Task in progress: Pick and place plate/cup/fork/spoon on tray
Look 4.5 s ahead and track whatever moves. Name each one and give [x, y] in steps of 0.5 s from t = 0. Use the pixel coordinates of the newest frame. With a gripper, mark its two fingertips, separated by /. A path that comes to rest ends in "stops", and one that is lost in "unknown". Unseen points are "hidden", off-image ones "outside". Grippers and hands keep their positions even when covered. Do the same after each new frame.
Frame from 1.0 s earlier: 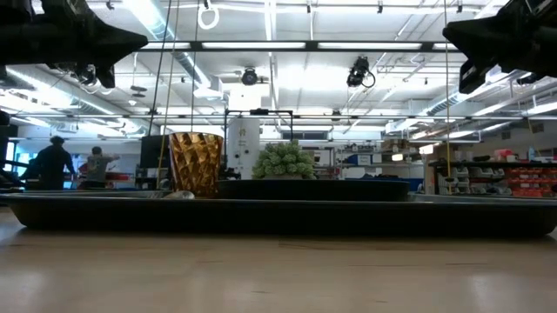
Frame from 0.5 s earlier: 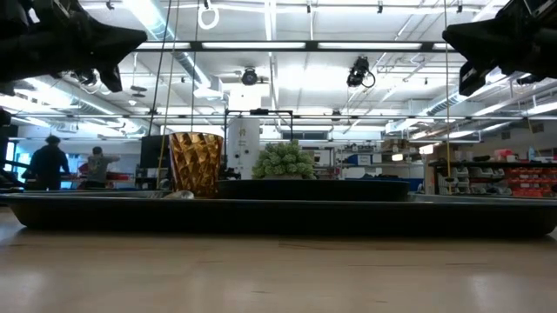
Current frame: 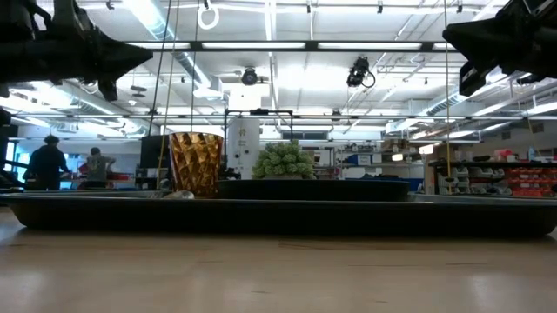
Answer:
robot's left gripper: [152, 53]/[152, 52] [155, 82]/[155, 82] [155, 82]/[155, 82] [151, 78]/[151, 78] stops
robot's right gripper: [447, 30]/[443, 34] [436, 52]/[434, 55] [427, 73]/[427, 75] stops

